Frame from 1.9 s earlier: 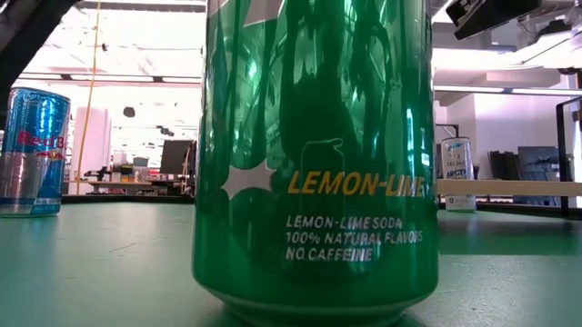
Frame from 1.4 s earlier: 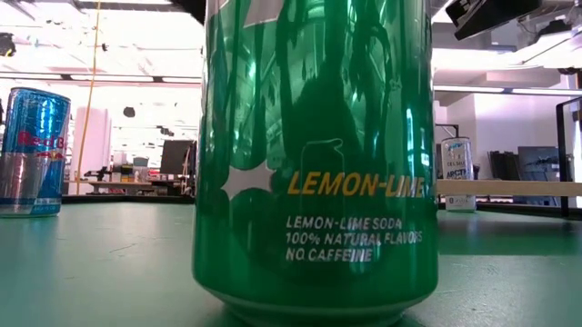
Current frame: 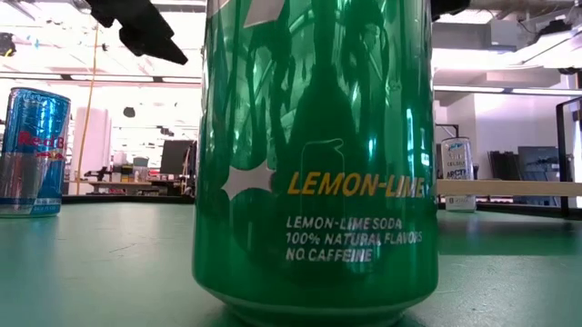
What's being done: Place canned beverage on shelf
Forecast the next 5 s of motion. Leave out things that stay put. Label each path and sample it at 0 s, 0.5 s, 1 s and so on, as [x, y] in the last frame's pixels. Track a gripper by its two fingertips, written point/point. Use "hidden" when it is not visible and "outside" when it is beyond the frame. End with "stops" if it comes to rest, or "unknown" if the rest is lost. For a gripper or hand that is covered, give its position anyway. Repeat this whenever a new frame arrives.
robot's left gripper: [192, 59]/[180, 36] [226, 44]/[211, 20] [228, 54]/[224, 30] [225, 63]/[229, 34] [224, 64]/[229, 36] [224, 64]/[229, 33] [224, 66]/[227, 38] [221, 73]/[222, 46] stops
robot's right gripper: [393, 21]/[388, 24] outside/[461, 5] outside outside outside outside outside outside outside outside outside

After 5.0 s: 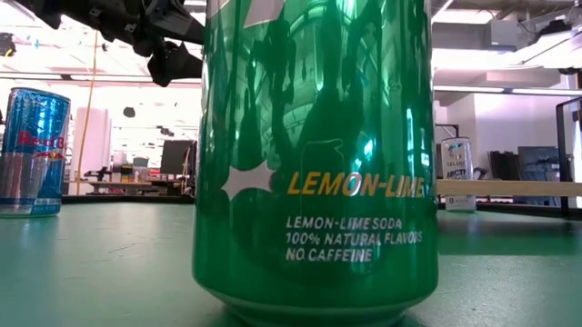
green Sprite can: hidden hidden hidden hidden hidden hidden hidden hidden [565, 90] [467, 110] [434, 120]
robot's right gripper: outside outside outside outside outside outside outside outside outside/[550, 56] [469, 81]/[453, 90] [444, 85]/[430, 99]

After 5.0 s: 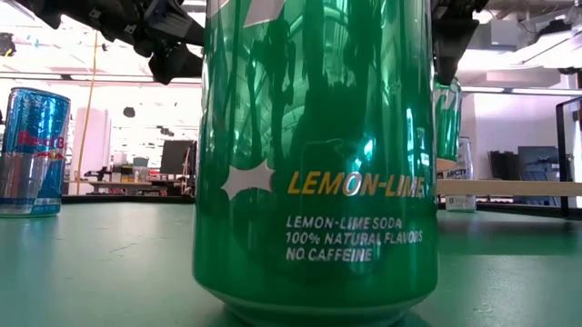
green Sprite can: [432, 121] [443, 129] [454, 133] [457, 133] [457, 133] [457, 133] [457, 133] [447, 133] [423, 134] stops
robot's left gripper: [221, 72]/[220, 46] [222, 71]/[220, 45] [221, 72]/[220, 46] [222, 71]/[221, 46] [226, 58]/[225, 33] [226, 59]/[226, 34] [227, 57]/[227, 32] [227, 58]/[226, 33] [226, 61]/[225, 37] [225, 64]/[223, 41] [223, 66]/[223, 44]
robot's right gripper: [444, 85]/[430, 100] [455, 89]/[437, 105] [452, 87]/[433, 106] [452, 67]/[431, 85] [503, 39]/[482, 58] [508, 96]/[507, 96] [483, 128]/[482, 128] [466, 130]/[466, 130] [439, 124]/[439, 124] [462, 102]/[461, 102] [442, 65]/[441, 66]

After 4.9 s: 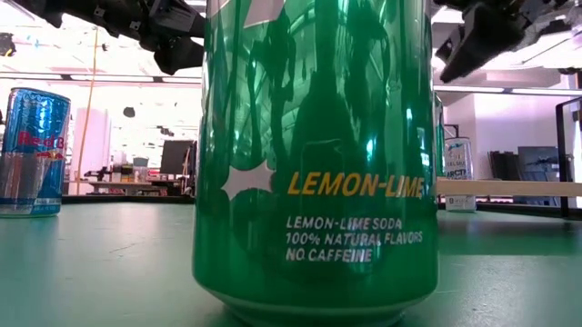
blue and silver Red Bull can: [33, 153] [33, 153] [33, 153] [32, 153] [31, 153] [54, 139] [115, 73] hidden hidden hidden [418, 44]
robot's left gripper: [226, 61]/[225, 38] [175, 62]/[171, 31] [93, 85]/[88, 63] [60, 121]/[52, 108] [52, 122]/[44, 107] [61, 115]/[55, 102] [134, 46]/[129, 21] outside outside outside [396, 22]/outside
robot's right gripper: [441, 78]/[440, 78] [445, 51]/[444, 52] [441, 53]/[440, 54] [441, 53]/[439, 54] [441, 54]/[439, 55] [443, 57]/[441, 57] [445, 48]/[443, 49] [454, 20]/[453, 21] [456, 12]/[454, 13] [470, 9]/[469, 10] [484, 26]/[483, 27]

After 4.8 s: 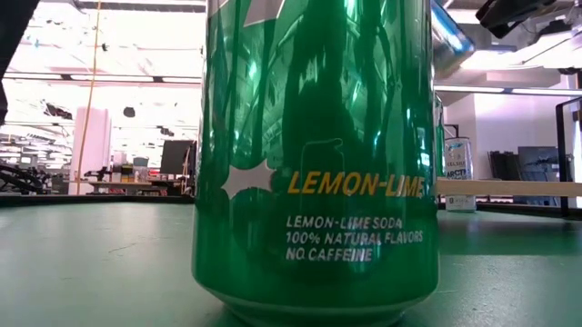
blue and silver Red Bull can: [426, 25] [406, 73] hidden hidden hidden hidden [413, 110] stops
robot's left gripper: outside [383, 42]/[378, 22] [368, 55]/[360, 36] [368, 79]/[359, 60] [370, 84]/[362, 66] [378, 60]/[366, 38] [306, 47]/[293, 28] outside [198, 45]/[192, 30] [182, 96]/[173, 81] [165, 82]/[155, 66]
robot's right gripper: [485, 25]/[483, 26] [483, 25]/[482, 26] [478, 27]/[477, 28] [476, 30]/[475, 31] [476, 30]/[475, 31] [477, 31]/[475, 32] outside outside outside outside/[394, 1] [427, 15]/[394, 41]

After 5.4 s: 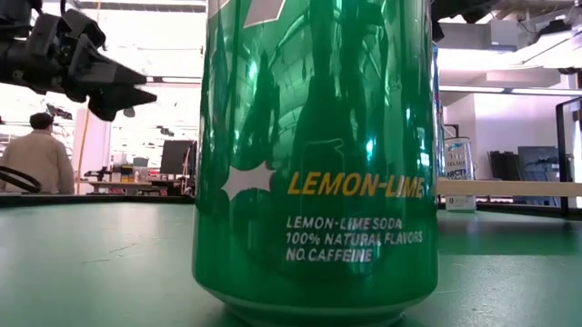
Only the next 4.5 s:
blue and silver Red Bull can: [413, 110] [414, 110] [415, 110] [439, 92] [478, 95] [496, 114] [495, 128] stops
robot's left gripper: [156, 98]/[147, 83] [151, 115]/[142, 103] stops
robot's right gripper: [421, 27]/[391, 49] [412, 47]/[385, 65] [417, 52]/[393, 75] [434, 35]/[412, 62] [475, 37]/[461, 59] [480, 67]/[475, 79] [477, 81]/[476, 93] [474, 85]/[474, 97] stops

